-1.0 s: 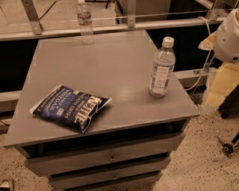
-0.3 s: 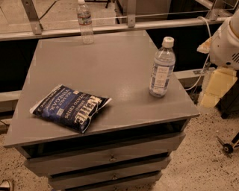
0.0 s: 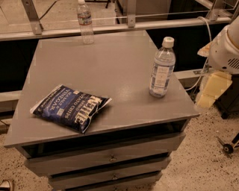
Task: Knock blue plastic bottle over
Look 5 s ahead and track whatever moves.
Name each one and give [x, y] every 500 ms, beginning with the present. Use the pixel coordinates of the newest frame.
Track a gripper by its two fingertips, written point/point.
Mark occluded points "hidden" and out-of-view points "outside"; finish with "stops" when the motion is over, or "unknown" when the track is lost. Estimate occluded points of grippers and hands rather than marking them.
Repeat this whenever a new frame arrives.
clear plastic bottle with blue and white label: [162, 68] [162, 68] [162, 68] [161, 67] [160, 66] [155, 64] [148, 61] [149, 61] [147, 60] [140, 61] [130, 63]
robot gripper with yellow fingers: [200, 110]/[198, 53] [186, 109]/[192, 59] [174, 107]/[183, 62] [162, 99]/[171, 67] [149, 92]/[159, 72] [146, 88]/[154, 69] [143, 84]/[148, 67] [143, 85]/[147, 69] [143, 85]/[147, 68] [146, 83]/[146, 68] [148, 80]/[145, 66]

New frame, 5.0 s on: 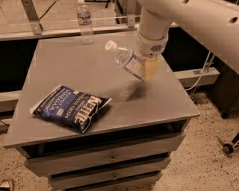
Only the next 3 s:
clear plastic bottle with blue and white label: [130, 63] [129, 74] [130, 78] [131, 80] [133, 81] [132, 78] [134, 79]
robot gripper with yellow fingers: [148, 80]/[145, 66] [150, 87]/[147, 73] [154, 91]/[147, 72] [158, 93]/[147, 69] [162, 95]/[146, 65] [168, 89]/[151, 58] [180, 77]/[165, 45]

